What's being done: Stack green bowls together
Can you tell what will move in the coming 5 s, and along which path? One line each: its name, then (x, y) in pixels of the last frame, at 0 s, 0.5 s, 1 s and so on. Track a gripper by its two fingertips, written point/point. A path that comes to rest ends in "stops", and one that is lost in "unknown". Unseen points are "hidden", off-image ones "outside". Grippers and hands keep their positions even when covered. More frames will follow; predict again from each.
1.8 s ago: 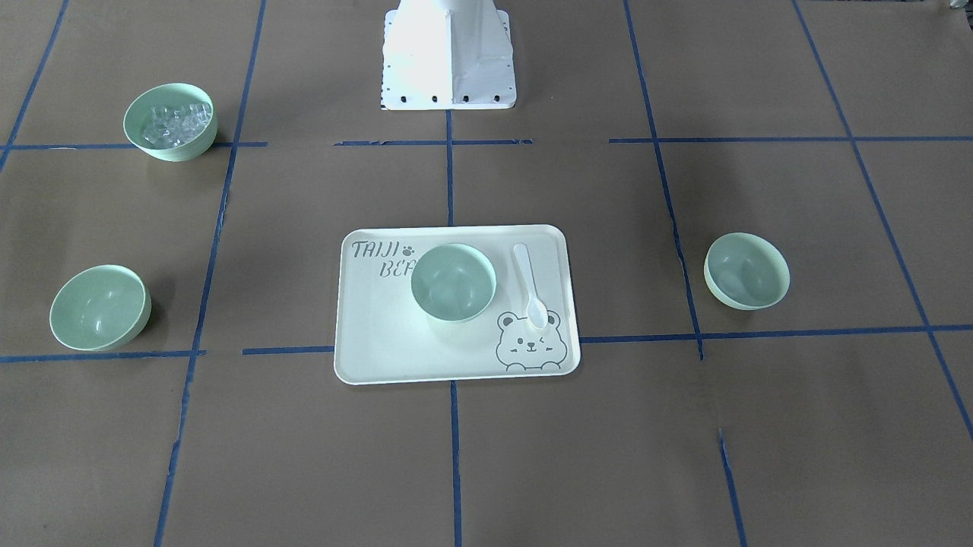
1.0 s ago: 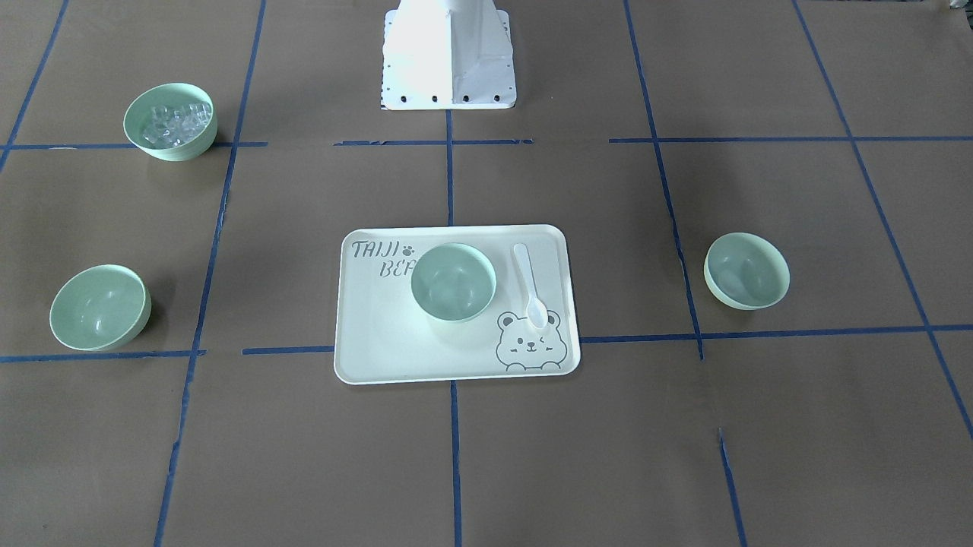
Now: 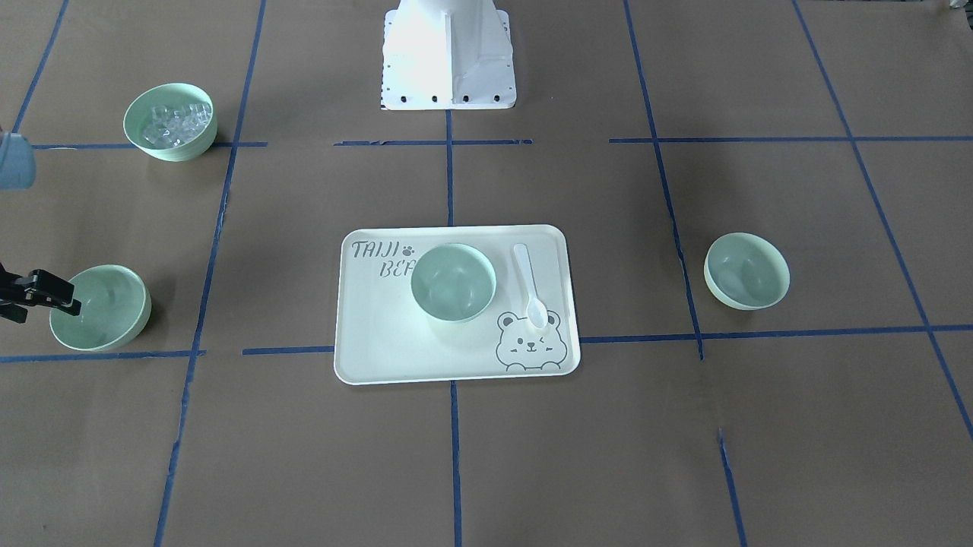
empty green bowl: (100, 308) (106, 307) (153, 298) (282, 280) (379, 272) (454, 267) (458, 270) (458, 274) stops
robot's left gripper: outside outside outside outside outside outside outside outside/(971, 196) (925, 239)/(873, 228) (834, 267)/(784, 264) (806, 279)/(761, 275)
robot's right gripper: (79, 311)/(28, 318) (76, 317)/(56, 319) (103, 309)/(100, 309) (279, 281)/(277, 281) (405, 271)/(402, 270) (422, 268)/(419, 268) (425, 271)/(423, 271) (442, 271)/(410, 268) (371, 278)/(321, 271) (284, 286)/(235, 281) (277, 287)/(227, 282)

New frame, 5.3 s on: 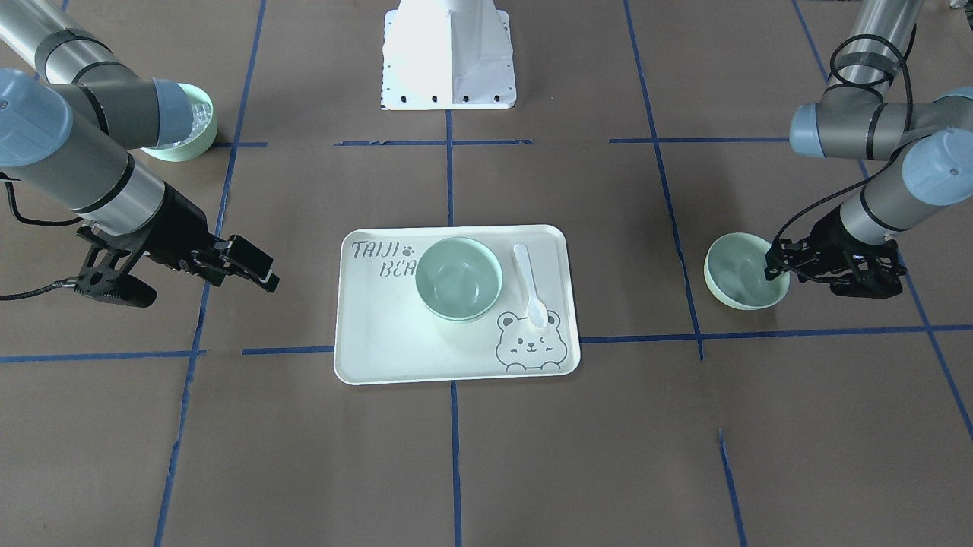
empty green bowl: (746, 270) (686, 271) (625, 272) (550, 268) (474, 265) (459, 268) stops
robot's left gripper: (793, 280)/(765, 278) (765, 272)/(762, 272) (653, 275)/(650, 275) (520, 266)/(518, 267) (497, 265)/(495, 265) (498, 270)/(496, 270) (508, 278)/(478, 277) (579, 269)/(523, 263) (774, 269)/(713, 253) outside/(968, 230) outside
robot's right gripper: (276, 288)/(226, 283) (263, 292)/(214, 286) (197, 306)/(146, 302) (170, 317)/(118, 313) (170, 315)/(118, 312) (172, 313)/(120, 311) (173, 310)/(122, 308) (137, 314)/(85, 312) outside outside outside

